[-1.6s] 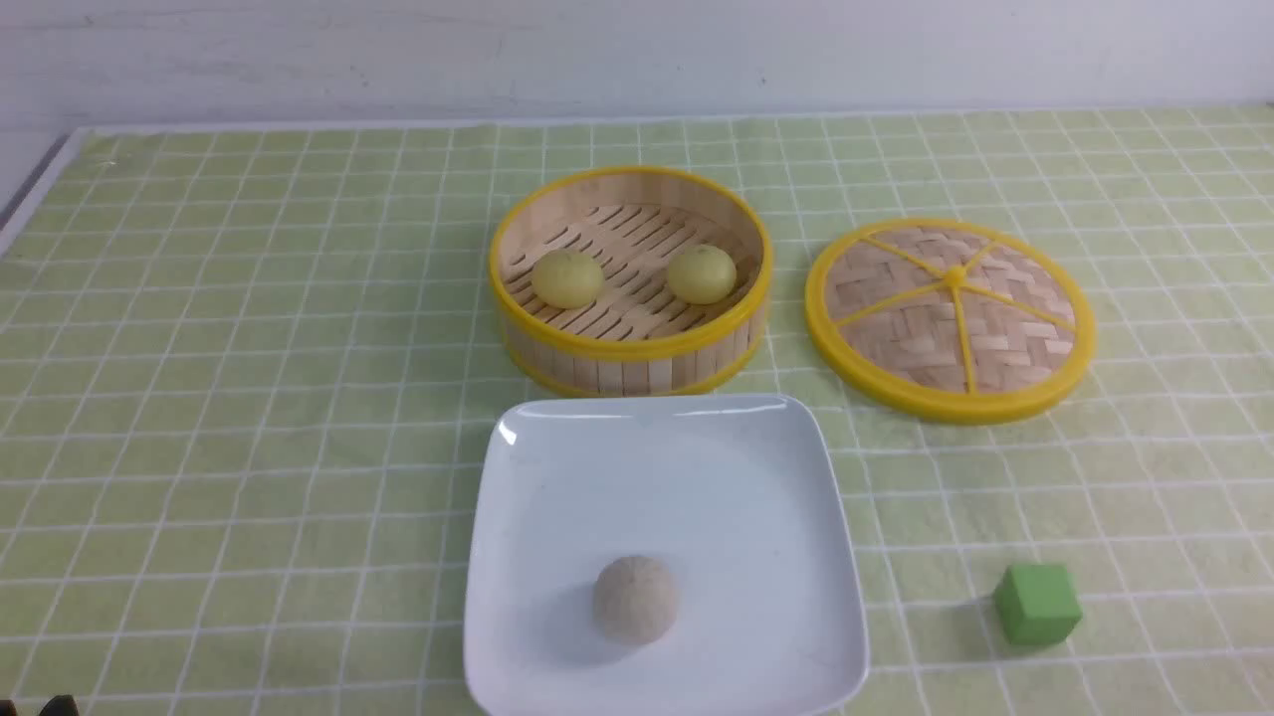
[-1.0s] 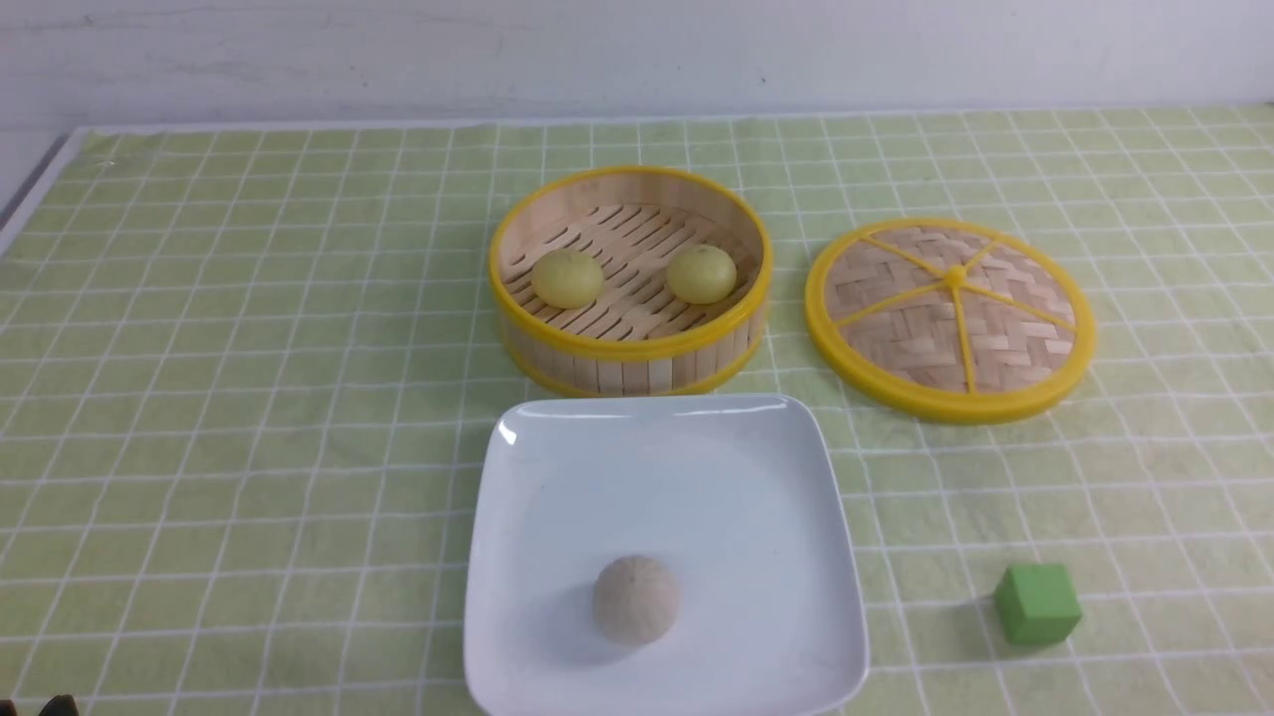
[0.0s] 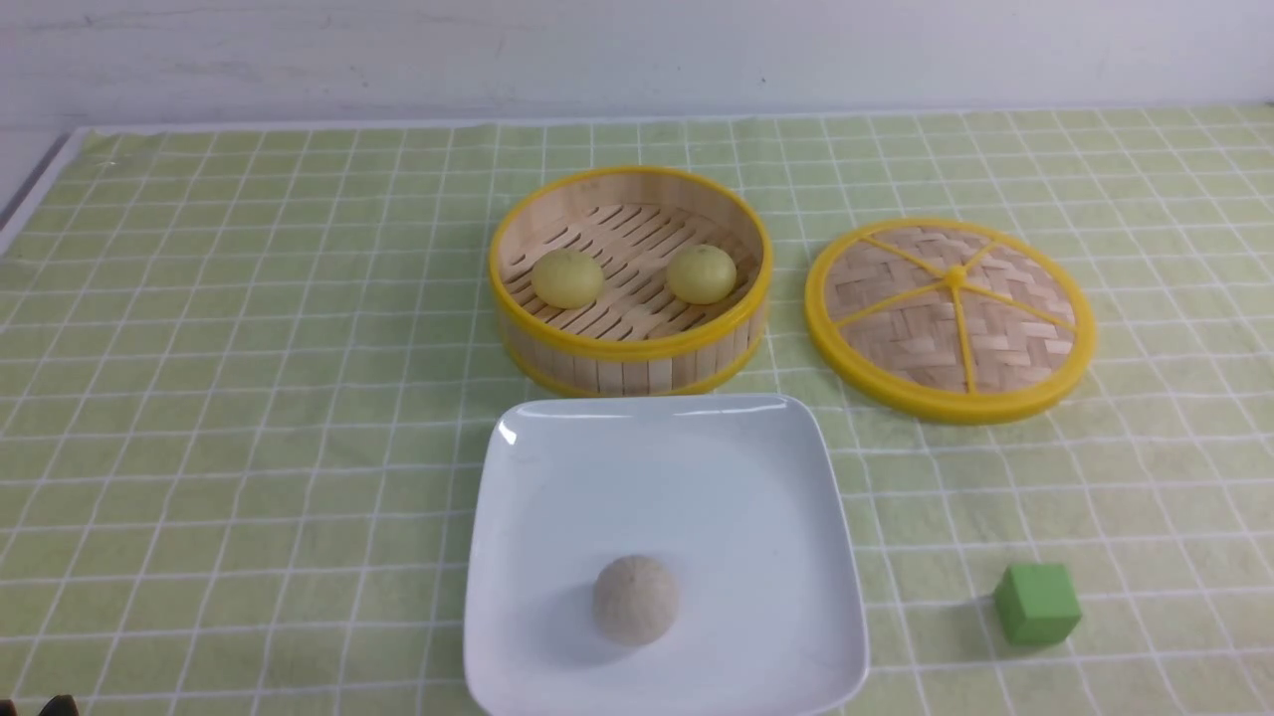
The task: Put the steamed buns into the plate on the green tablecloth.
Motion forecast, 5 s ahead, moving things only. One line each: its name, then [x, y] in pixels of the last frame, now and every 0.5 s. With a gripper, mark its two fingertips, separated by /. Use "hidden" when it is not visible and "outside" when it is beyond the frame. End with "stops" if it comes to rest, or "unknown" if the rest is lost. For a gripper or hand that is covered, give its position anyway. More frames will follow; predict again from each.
yellow steamed bun: [701, 273] [701, 273] [701, 273] [701, 273] [703, 273] [716, 318] [738, 428] [755, 519] [745, 537] [737, 550] [741, 547]
robot's left gripper: outside outside/[138, 693] [77, 656]/[79, 654] outside outside outside outside [158, 690]/[220, 660] [256, 543]/[256, 543] [464, 322]/[517, 307] [502, 219]/[565, 205]
robot's right gripper: outside outside outside [988, 494]/[1010, 491] [722, 262]/[762, 251] [681, 271]/[697, 265] [702, 173]/[705, 172] [716, 487]/[764, 459] [1021, 399]/[1021, 399] [1148, 552]/[1148, 552] [1135, 544]/[1137, 544]

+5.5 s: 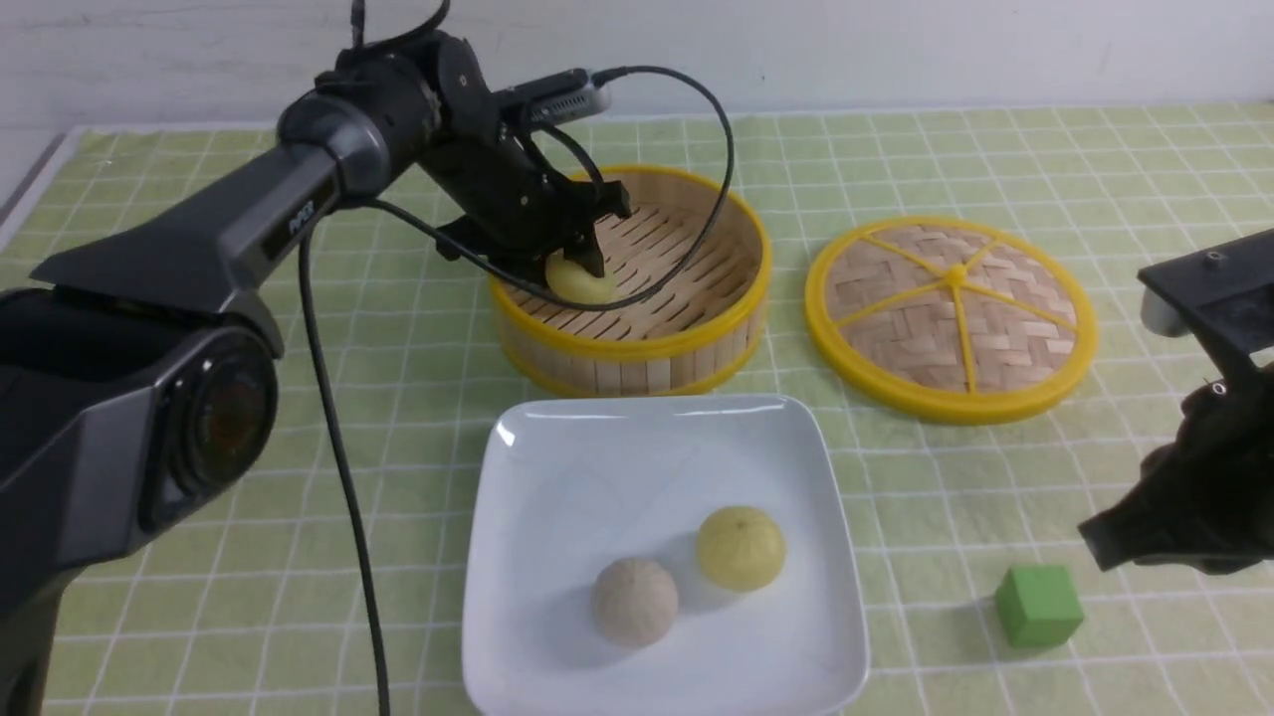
yellow steamed bun: [581, 276] [502, 268] [483, 395] [557, 500] [562, 519] [544, 523] [552, 523] stops
robot's left gripper: [552, 280]/[596, 270] [511, 225]/[514, 225] [435, 362]/[438, 362] [599, 488]/[613, 489] [576, 444]/[657, 446] [584, 425]/[620, 428] [593, 421]/[593, 421] [557, 380]/[557, 380] [348, 311]/[348, 311] [230, 446]/[231, 446] [247, 633]/[250, 634]
robot's right gripper: [1130, 538]/[1133, 537] [1131, 541]/[1135, 539] [1129, 544]/[1134, 542] [1133, 547]/[1141, 544] outside outside outside outside outside stops

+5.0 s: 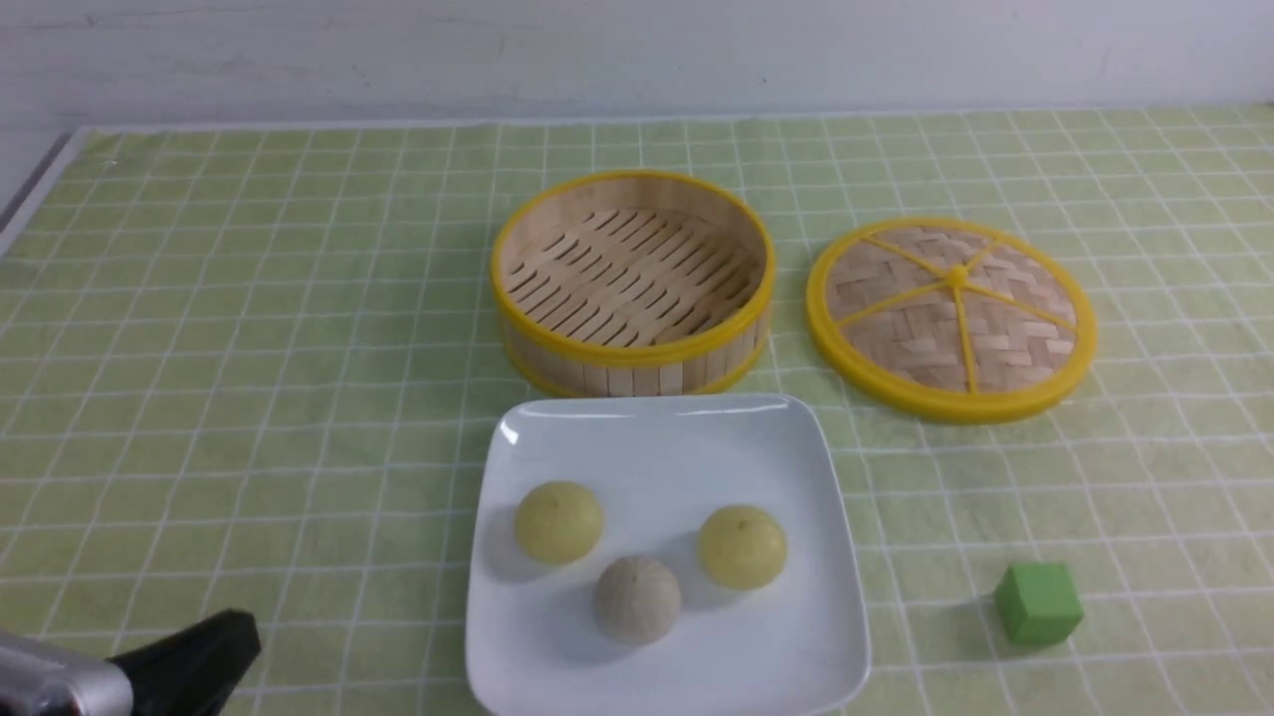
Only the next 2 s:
robot's left gripper: [247, 633]/[250, 634] outside outside stops

